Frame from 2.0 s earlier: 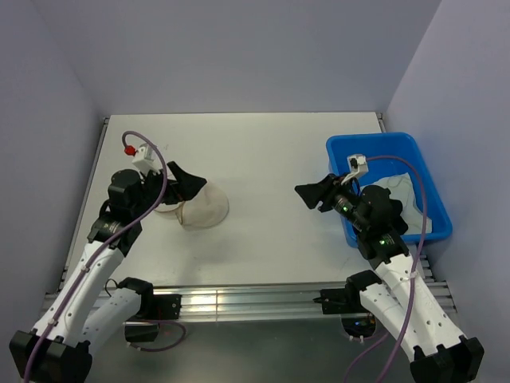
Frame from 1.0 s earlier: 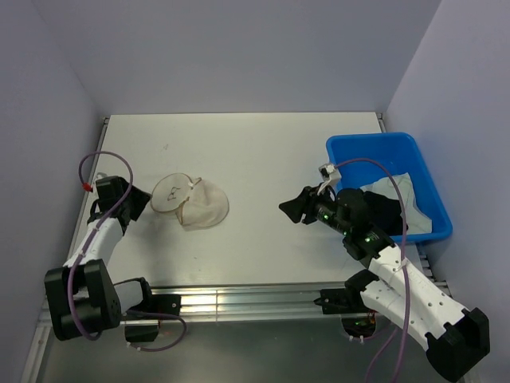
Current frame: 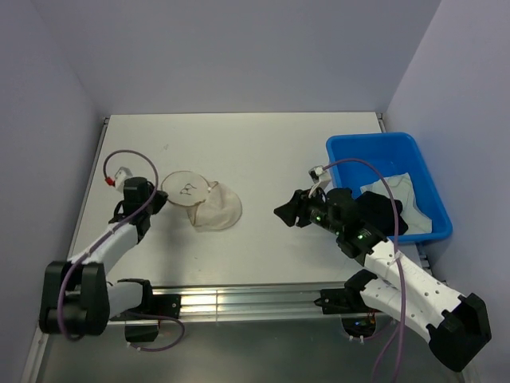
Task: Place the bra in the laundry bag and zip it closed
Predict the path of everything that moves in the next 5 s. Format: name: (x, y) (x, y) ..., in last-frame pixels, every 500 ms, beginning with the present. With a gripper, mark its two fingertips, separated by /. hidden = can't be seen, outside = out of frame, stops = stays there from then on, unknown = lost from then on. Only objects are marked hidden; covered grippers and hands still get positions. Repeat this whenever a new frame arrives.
white mesh laundry bag: (204, 201) (237, 207) (259, 226) (266, 229) (272, 231) (273, 231) (273, 231) (269, 229) (259, 222) (221, 209) (247, 204)
robot's left gripper: (165, 193)/(165, 193) (216, 177)/(216, 177) (260, 202)/(274, 207) (276, 213)/(295, 224) (226, 204)/(239, 203) (218, 219)/(230, 216) (227, 221)/(238, 218) (233, 225)/(233, 225) (219, 197)/(219, 197) (204, 191)/(204, 191) (211, 181)/(211, 181)
robot's right gripper: (274, 210)/(284, 207) (277, 205)/(286, 204) (303, 198)/(306, 199) (310, 202)/(315, 203) (299, 212)/(312, 215) (304, 226)/(312, 227) (305, 230)/(319, 235) (309, 234)/(318, 237) (304, 204)/(304, 204) (267, 206)/(267, 206) (264, 200)/(277, 199)

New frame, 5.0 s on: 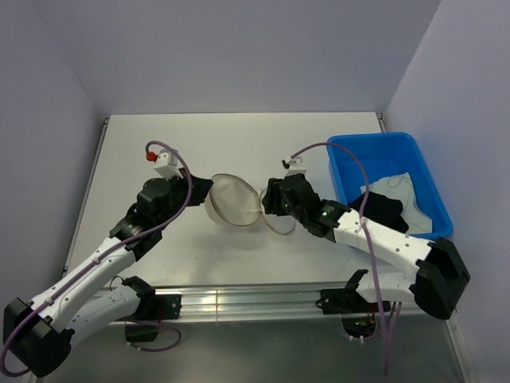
white mesh laundry bag: (247, 204) (248, 212) (242, 215) stops
black bra: (379, 213) (379, 213) (378, 213) (377, 213) (375, 213) (371, 202) (347, 127) (278, 166) (269, 177) stops
robot's left gripper: (211, 181)/(211, 181) (210, 200)/(210, 200) (193, 203)/(195, 203) (178, 196)/(193, 191) (178, 191)/(193, 196) (181, 194)/(197, 198) (184, 192)/(200, 194) (198, 191)/(214, 190) (225, 170)/(238, 167) (279, 157)/(289, 159) (291, 171)/(302, 177)
robot's right gripper: (264, 200)/(278, 199) (273, 215)/(283, 215) (287, 177)/(302, 179) (370, 177)/(382, 189) (363, 195)/(376, 206) (382, 175)/(382, 175) (348, 112)/(348, 112) (296, 148)/(312, 154) (293, 167)/(297, 168) (323, 179)/(323, 179) (334, 186)/(334, 186)

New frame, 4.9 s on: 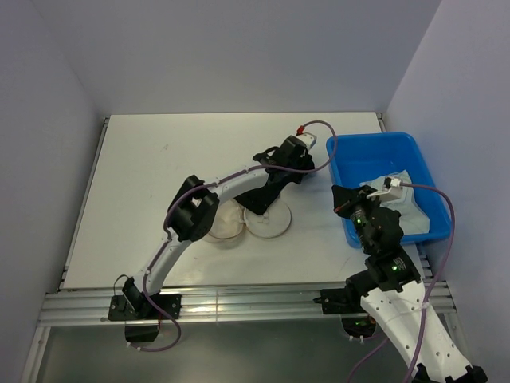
black bra: (269, 177) (273, 177) (272, 178) (288, 155) (292, 148) (299, 144) (294, 163) (287, 183) (278, 198) (272, 212) (259, 226)
robot's left gripper: (292, 172)/(302, 177) (293, 170)/(304, 176) (299, 168)/(299, 168) (305, 126)/(305, 126) (304, 133)/(304, 133) (292, 127)/(292, 127) (295, 144)/(295, 144) (290, 147)/(290, 147) (251, 154)/(258, 154) (238, 177)/(251, 181) (231, 178)/(245, 200)
robot's right gripper: (334, 186)/(334, 186) (331, 190)/(331, 190) (328, 190)/(328, 190) (317, 189)/(325, 192) (306, 177)/(323, 181) (312, 156)/(328, 155) (285, 187)/(290, 165) (290, 188)/(290, 188) (289, 194)/(289, 194) (283, 199)/(283, 199) (265, 211)/(265, 211)

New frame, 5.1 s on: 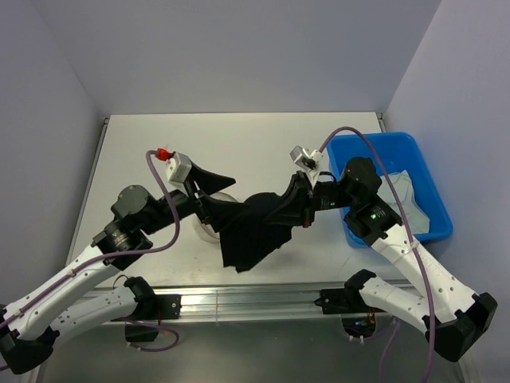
black bra: (255, 230) (258, 238) (260, 236) (258, 235) (256, 232) (262, 240) (260, 230) (252, 196) (241, 176) (235, 184) (234, 196)
robot's left gripper: (235, 180)/(248, 203) (246, 195)/(255, 223) (250, 207)/(253, 222) (254, 214)/(254, 214) (257, 212)/(257, 212) (262, 219)/(262, 219) (251, 189)/(262, 210) (184, 198)/(205, 195) (191, 214)/(203, 210) (200, 205)/(200, 205) (203, 206)/(203, 206)
robot's right gripper: (263, 219)/(263, 219) (262, 222)/(262, 222) (259, 218)/(259, 218) (262, 215)/(262, 215) (283, 230)/(294, 203) (267, 233)/(273, 206) (266, 224)/(266, 224) (263, 186)/(263, 186) (244, 163)/(244, 163) (239, 184)/(240, 184) (244, 181)/(244, 181)

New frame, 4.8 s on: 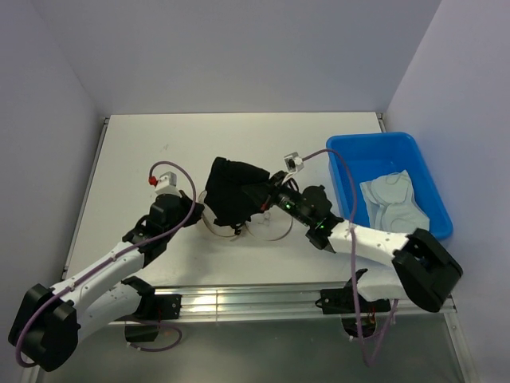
white mesh laundry bag: (243, 217) (243, 217) (243, 217) (234, 224) (231, 225) (239, 216) (244, 212) (242, 217) (233, 222) (233, 221) (234, 217)
black bra: (236, 191) (232, 202) (229, 204) (231, 217) (233, 222) (237, 218) (241, 218) (235, 218) (224, 218) stops
robot's left gripper: (202, 206)/(202, 206) (204, 206)/(204, 206) (205, 205)/(205, 205) (206, 199)/(206, 199) (226, 198)/(226, 198) (228, 214)/(228, 214) (230, 217)/(230, 217) (226, 212)/(226, 212) (218, 207)/(218, 207) stops
robot's right gripper: (242, 186)/(242, 185) (237, 194)/(237, 193) (232, 197)/(232, 197) (235, 208)/(235, 208) (225, 213)/(225, 213) (231, 209)/(231, 209) (236, 205)/(236, 205) (231, 202)/(254, 204) (276, 219)/(282, 219) (276, 242)/(286, 243) (288, 216)/(288, 216)

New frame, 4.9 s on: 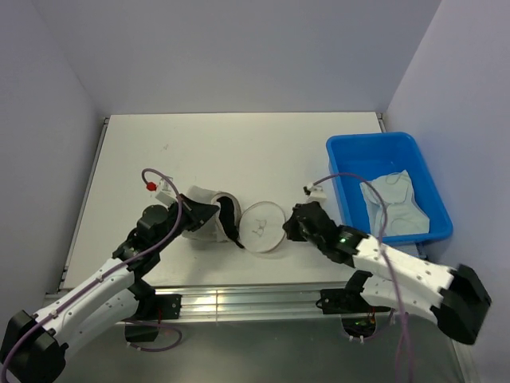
white mesh laundry bag: (233, 219) (240, 206) (242, 196) (232, 194) (220, 195) (211, 203) stops
black bra: (225, 216) (232, 207) (233, 199) (222, 196) (206, 198) (192, 201) stops
pale green bra: (394, 204) (394, 204) (394, 204) (394, 204) (394, 204) (394, 204) (394, 204) (394, 204) (394, 203) (374, 145) (338, 166)
robot's left gripper: (217, 206)/(217, 206) (204, 197)/(204, 197) (210, 200)/(210, 200) (199, 187)/(199, 187) (180, 197)/(180, 197) (161, 204)/(180, 192) (152, 183)/(175, 181) (160, 195)/(183, 204) (159, 196)/(181, 205) (161, 195)/(183, 203) (169, 191)/(191, 198)
robot's right gripper: (285, 226)/(285, 226) (288, 184)/(288, 184) (272, 160)/(272, 160) (271, 175)/(271, 175) (263, 180)/(263, 180) (258, 177)/(275, 177) (348, 161)/(367, 172) (381, 179)/(398, 195) (394, 194)/(395, 195) (381, 140)/(381, 140) (343, 144)/(343, 144)

